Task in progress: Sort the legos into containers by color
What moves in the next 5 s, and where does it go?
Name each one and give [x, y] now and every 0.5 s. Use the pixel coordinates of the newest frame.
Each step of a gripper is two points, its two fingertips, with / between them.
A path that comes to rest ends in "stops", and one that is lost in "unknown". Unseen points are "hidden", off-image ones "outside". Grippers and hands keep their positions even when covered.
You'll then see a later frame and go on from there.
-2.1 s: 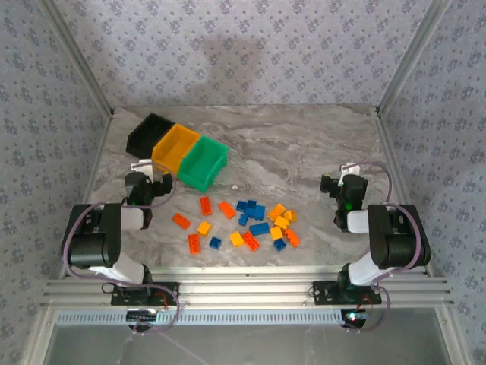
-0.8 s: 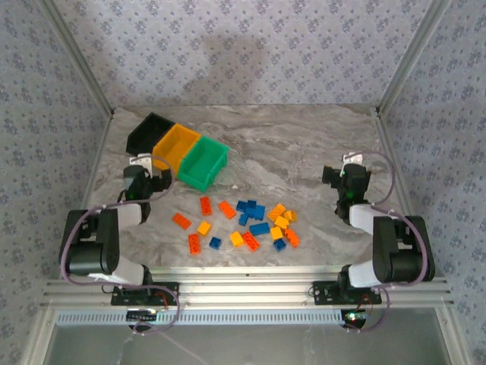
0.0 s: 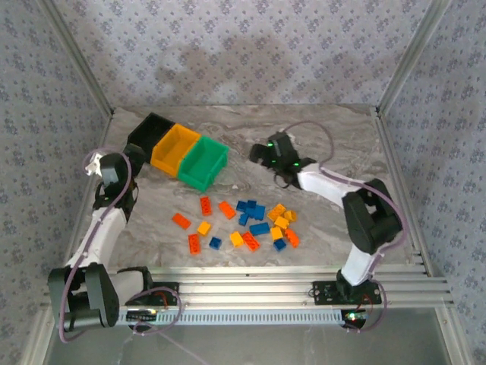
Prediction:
black bin: [150, 135] [150, 135] [169, 141] [187, 147] [203, 157] [209, 178] stops
yellow bin: [175, 149] [175, 149] [196, 151] [217, 153] [236, 159] [244, 176] stops
green bin: [203, 163] [203, 163] [226, 161] [249, 160] [270, 162] [279, 174] stops
robot's left gripper: [120, 173]/[132, 150] [135, 179]/[146, 157] [142, 180]/[154, 159] [147, 184]/[161, 163] [155, 181]/[170, 162] [158, 184]/[173, 165] [158, 187]/[174, 169] [169, 190]/[188, 175] [180, 207]/[201, 197] [179, 211]/[200, 201] [179, 211]/[200, 201]
robot's right gripper: [257, 151]/[280, 159] [213, 155]/[233, 163] [222, 160]/[230, 164] [245, 158]/[247, 159] [284, 155]/[287, 156] [289, 166]/[292, 166] [290, 168]/[292, 168] [284, 159]/[299, 162] [284, 214]/[301, 214] [287, 235]/[301, 235] [287, 234]/[294, 234]

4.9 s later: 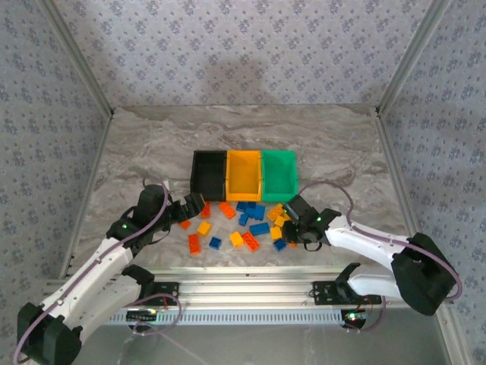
orange lego brick: [291, 239] hidden [279, 173] [278, 176] hidden [281, 176] hidden hidden [281, 176] hidden [283, 173]
small blue lego brick: [279, 245] [279, 245] [279, 245] [279, 245] [279, 245] [279, 245] hidden hidden hidden hidden [241, 179]
robot's left gripper: [179, 211]/[200, 201] [178, 211]/[200, 201] [172, 217]/[193, 204] [166, 224]/[187, 209] stops
robot's right gripper: [287, 235]/[295, 235] [290, 223]/[296, 223] [274, 169]/[280, 170] [269, 162]/[283, 166] [265, 197]/[283, 198] [272, 241]/[290, 239] [276, 242]/[287, 241] [260, 222]/[269, 221] [243, 172]/[253, 172] [241, 178]/[258, 177] [265, 225]/[284, 224]

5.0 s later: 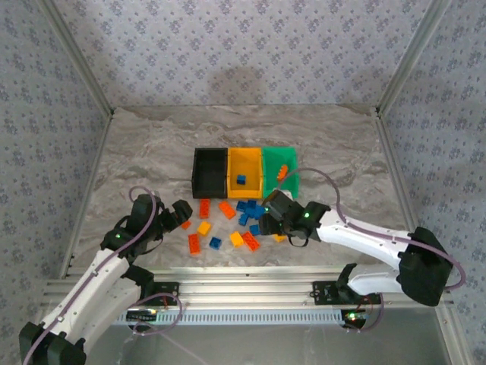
small yellow lego brick: [279, 233] hidden hidden hidden hidden hidden [207, 176] [207, 176] [207, 176] hidden hidden
robot's left gripper: [166, 223]/[187, 208] [166, 226]/[187, 211] [166, 226]/[186, 211] [165, 225]/[185, 210] [163, 229]/[184, 214] [171, 231]/[192, 222] [181, 245]/[201, 242] [181, 245]/[194, 245] [188, 235]/[196, 234] [253, 169]/[261, 169] [280, 160]/[288, 161]
robot's right gripper: [265, 224]/[284, 223] [271, 232]/[288, 232] [274, 231]/[283, 231] [225, 186]/[234, 185] [206, 170]/[219, 168] [215, 173]/[232, 171] [242, 192]/[260, 191] [251, 192]/[269, 192] [267, 197]/[285, 199] [288, 210]/[305, 215] [293, 214]/[310, 220]

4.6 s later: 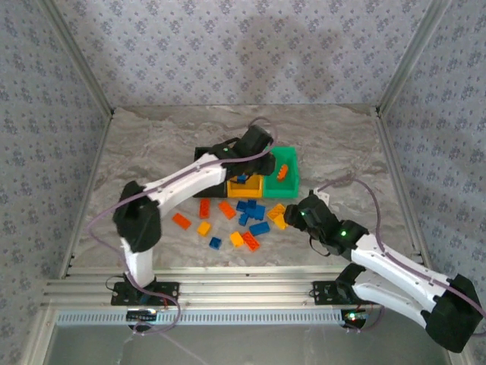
orange lego brick: [181, 221] [181, 221] [181, 221] [181, 221] [181, 222] [180, 222] [176, 225] hidden hidden hidden [287, 173]
robot's left gripper: [262, 163]/[270, 164] [280, 161]/[289, 162] [272, 165]/[290, 168] [203, 190]/[226, 186] [171, 223]/[189, 213] [172, 229]/[185, 221] [173, 228]/[180, 224] [182, 214]/[188, 212] [243, 172]/[249, 171] [279, 157]/[287, 158] [274, 160]/[293, 161]
robot's right gripper: [290, 211]/[307, 216] [294, 214]/[311, 220] [295, 214]/[312, 220] [285, 210]/[302, 215] [273, 207]/[291, 210] [275, 203]/[293, 207] [279, 203]/[296, 207] [283, 204]/[300, 208] [288, 207]/[305, 213] [291, 209]/[308, 215] [292, 209]/[310, 215]

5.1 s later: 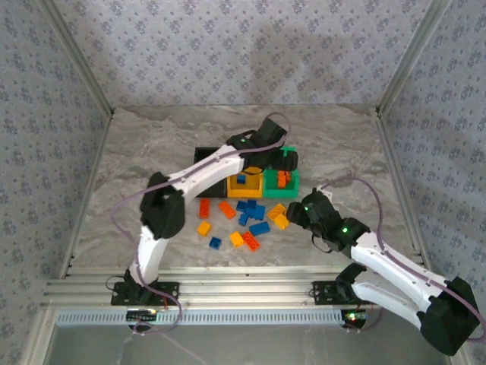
robot's left gripper: [267, 161]/[291, 163] [222, 197]/[247, 198] [197, 212]/[222, 211] [193, 214]/[219, 213] [187, 215]/[213, 213] [174, 220]/[200, 216] [169, 228]/[195, 223] [173, 230]/[199, 226] [190, 235]/[212, 235] [196, 228]/[213, 230] [200, 225]/[208, 225]
robot's right gripper: [292, 209]/[310, 215] [288, 211]/[304, 217] [297, 210]/[309, 215] [293, 211]/[308, 216] [296, 212]/[306, 215] [264, 195]/[274, 196] [205, 166]/[214, 166] [197, 158]/[213, 159] [223, 163]/[240, 164] [244, 175]/[261, 177] [255, 177]/[272, 180]

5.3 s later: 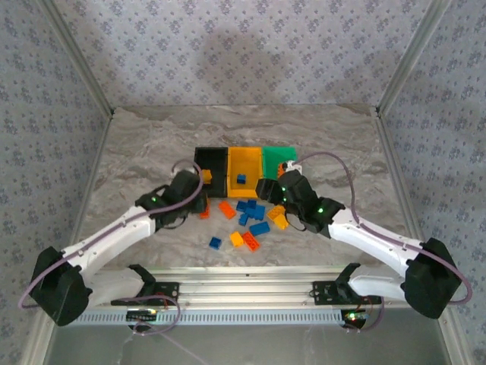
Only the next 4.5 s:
small yellow lego brick: [281, 222] [281, 222] [281, 222] [281, 224] [281, 227] [282, 229] [262, 217] [213, 182] [217, 182] [217, 182]
robot's left gripper: [194, 200]/[202, 199] [207, 164]/[215, 163] [207, 165]/[227, 162] [205, 165]/[231, 162] [185, 213]/[209, 208] [181, 215]/[206, 210] [178, 221]/[203, 216] [173, 228]/[198, 223] [172, 231]/[197, 225] [193, 240]/[216, 242]
robot's right gripper: [261, 183]/[277, 187] [269, 190]/[286, 194] [273, 191]/[290, 196] [273, 202]/[290, 206] [273, 217]/[292, 220] [277, 222]/[287, 223] [260, 210]/[268, 210] [205, 173]/[212, 172] [203, 167]/[219, 166] [229, 174]/[247, 174]

